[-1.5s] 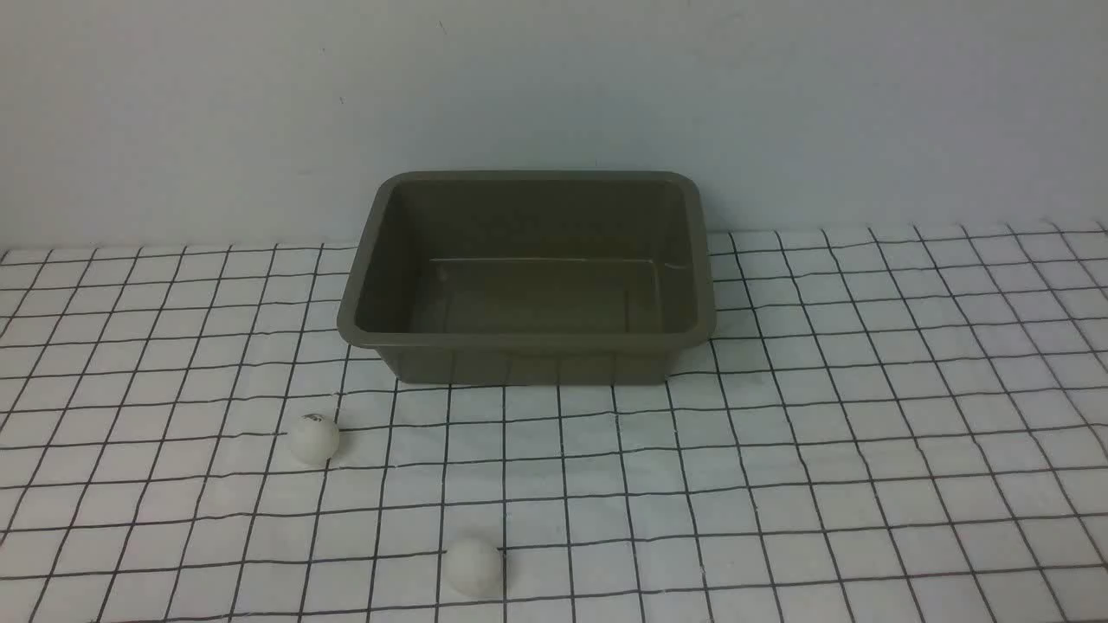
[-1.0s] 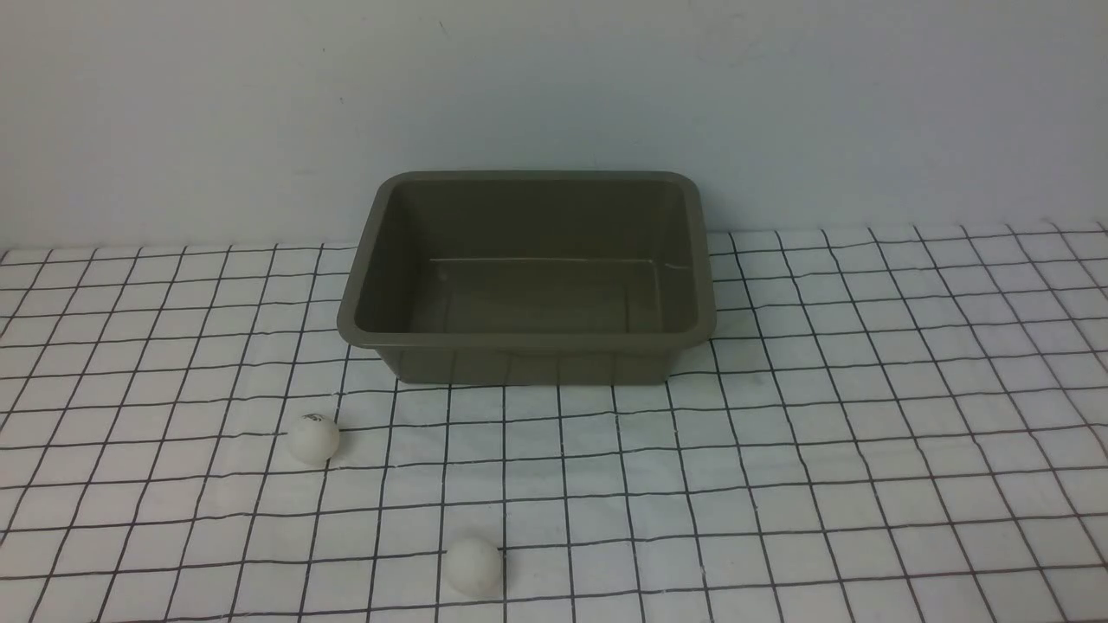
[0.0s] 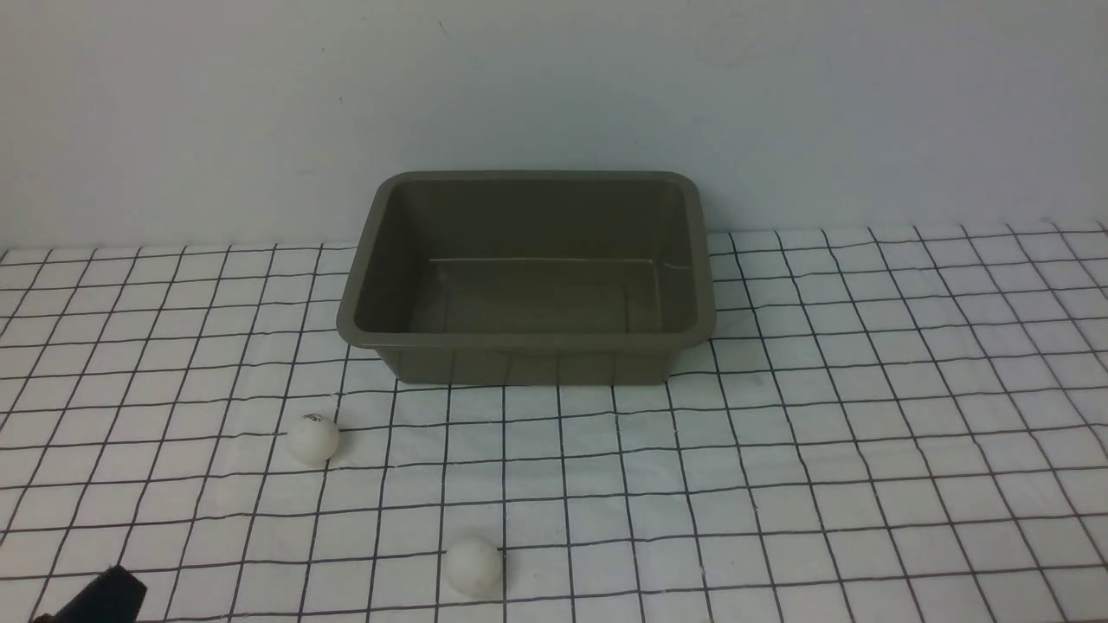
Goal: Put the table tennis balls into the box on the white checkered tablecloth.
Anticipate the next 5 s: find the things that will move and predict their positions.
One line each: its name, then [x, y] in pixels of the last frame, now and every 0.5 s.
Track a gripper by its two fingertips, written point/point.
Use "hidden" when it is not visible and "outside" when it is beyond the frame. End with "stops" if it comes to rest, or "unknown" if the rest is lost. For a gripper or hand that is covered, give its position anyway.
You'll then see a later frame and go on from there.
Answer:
robot's left gripper: outside/[125, 594] [53, 579]/[54, 521] [66, 574]/[82, 524] [70, 384]/[159, 405] [198, 338]/[264, 350] [229, 395]/[287, 405] [240, 401]/[297, 410] [267, 415]/[321, 424] [294, 440]/[347, 451] [301, 424]/[345, 433] [311, 430]/[350, 438]

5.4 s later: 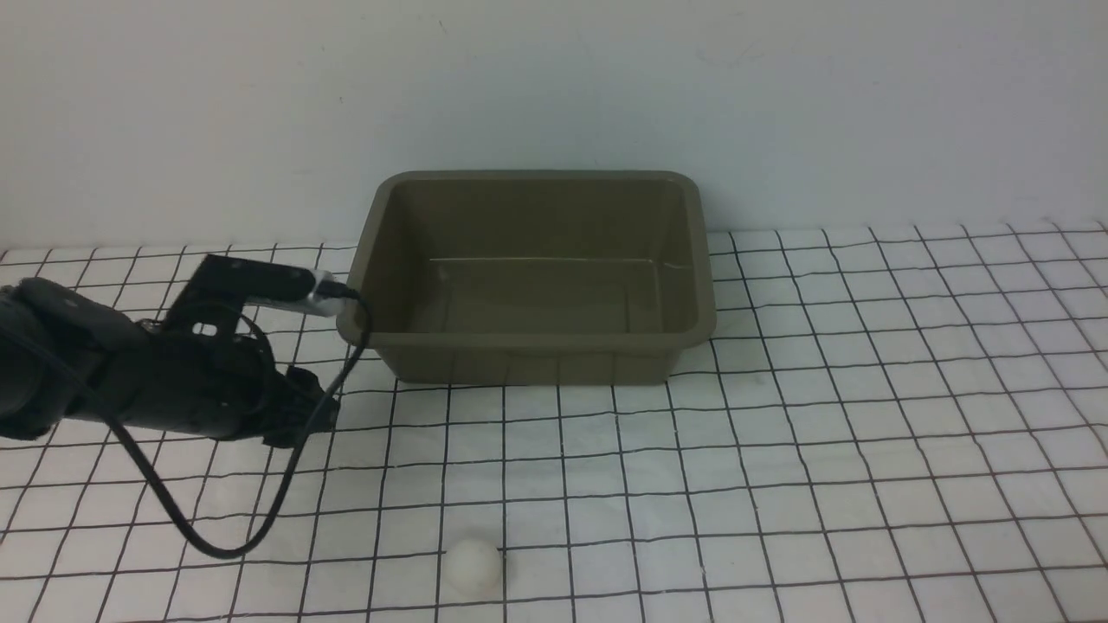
white table tennis ball with logo: hidden hidden hidden hidden [478, 311] [489, 316] [507, 324] [524, 332] [528, 324] stops
robot's left gripper: [292, 402]/[331, 410] [294, 272]/[337, 281] [429, 244]/[465, 254] [442, 268]/[476, 284] [440, 243]/[484, 265] [354, 394]/[396, 426] [445, 490]/[486, 533] [446, 532]/[489, 576] [455, 548]/[499, 589] [467, 569]/[500, 598] [549, 269]/[586, 299]

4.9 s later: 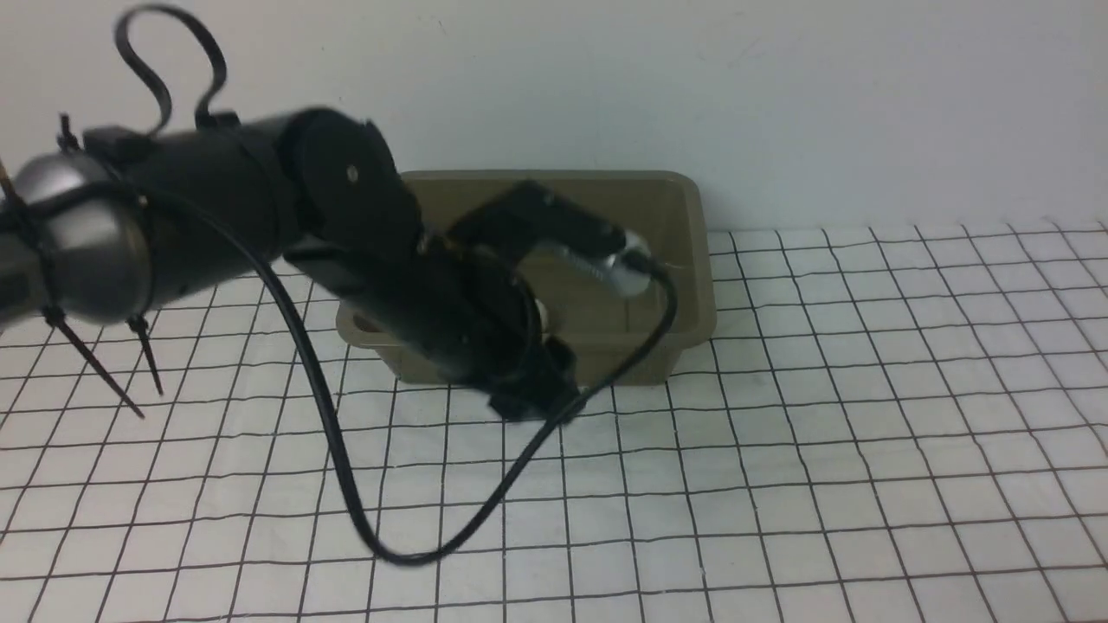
robot's left gripper: [538, 376]/[573, 405] [527, 226]/[558, 258] [520, 280]/[552, 317] [471, 179]/[491, 199] outside [53, 127]/[53, 127] outside outside outside outside outside

